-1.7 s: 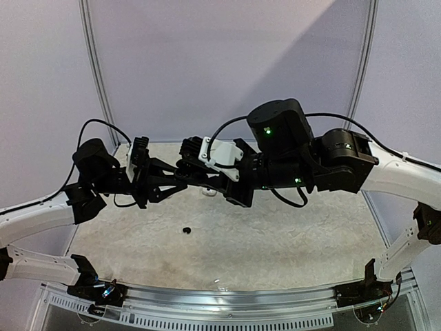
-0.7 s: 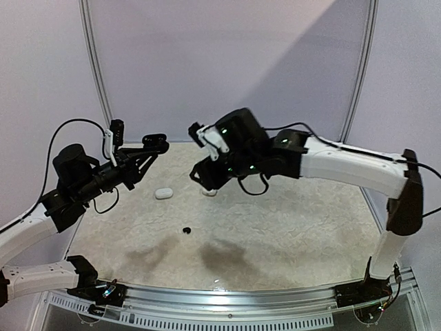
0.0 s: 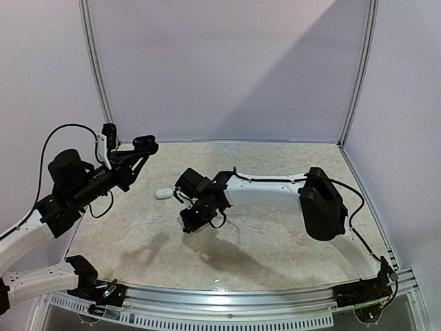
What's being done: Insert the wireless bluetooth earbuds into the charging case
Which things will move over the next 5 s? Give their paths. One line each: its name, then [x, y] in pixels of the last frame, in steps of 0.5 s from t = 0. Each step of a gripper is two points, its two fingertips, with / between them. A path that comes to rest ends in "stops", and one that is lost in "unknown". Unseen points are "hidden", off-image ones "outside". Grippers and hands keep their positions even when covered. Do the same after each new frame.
black charging case: [145, 146] [146, 146] [147, 147] [157, 154] [171, 166] [177, 173] [178, 178] [179, 178] [179, 176] stops
black earbud: [187, 230] hidden hidden hidden [164, 159] hidden hidden hidden hidden hidden hidden
robot's left gripper: [142, 152]/[146, 154] [143, 153]/[148, 155] [144, 153]/[148, 156] [153, 161]/[156, 165] [169, 173]/[170, 180] [173, 178]/[172, 186] [175, 181]/[174, 189] [175, 181]/[174, 188] [175, 180]/[174, 187] [175, 177]/[175, 183] [175, 177]/[175, 183]
robot's right gripper: [187, 227]/[193, 223] [185, 230]/[190, 228] [185, 235]/[187, 233] [198, 229]/[200, 227] [192, 139]/[194, 135] [168, 172]/[169, 167] [170, 173]/[171, 168] [171, 175]/[172, 170] [175, 167]/[176, 163] [174, 159]/[176, 155] [169, 169]/[170, 165]

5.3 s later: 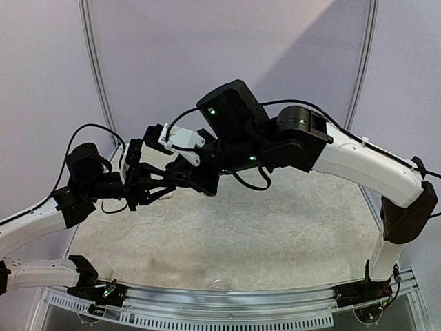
robot's right gripper: [171, 174]/[173, 170] [171, 177]/[173, 171] [171, 176]/[174, 168] [169, 179]/[173, 165] [165, 175]/[170, 160] [166, 162]/[169, 155] [167, 166]/[169, 163] [173, 170]/[174, 168] [174, 174]/[174, 172] [173, 174]/[175, 170] [179, 133]/[183, 129]

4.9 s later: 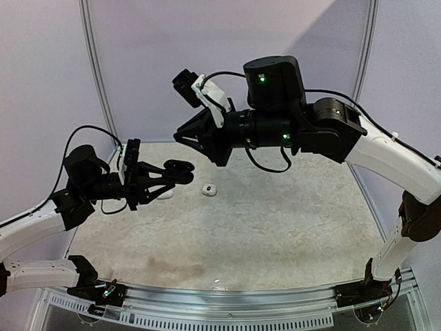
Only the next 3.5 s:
black charging case: [178, 172] [178, 178] [179, 174] [190, 171] [195, 199] [194, 212] stops
robot's left gripper: [174, 176]/[174, 183] [174, 177]/[175, 185] [174, 174]/[175, 180] [184, 164]/[187, 167] [189, 210]/[193, 210] [175, 203]/[192, 202] [119, 169]/[141, 175] [98, 188]/[122, 188]
robot's right gripper: [176, 137]/[179, 133] [173, 161]/[176, 157] [189, 161]/[195, 155] [262, 163]/[275, 160] [278, 180]/[296, 178] [285, 172]/[314, 176] [337, 169]/[359, 182] [360, 178]/[381, 193]

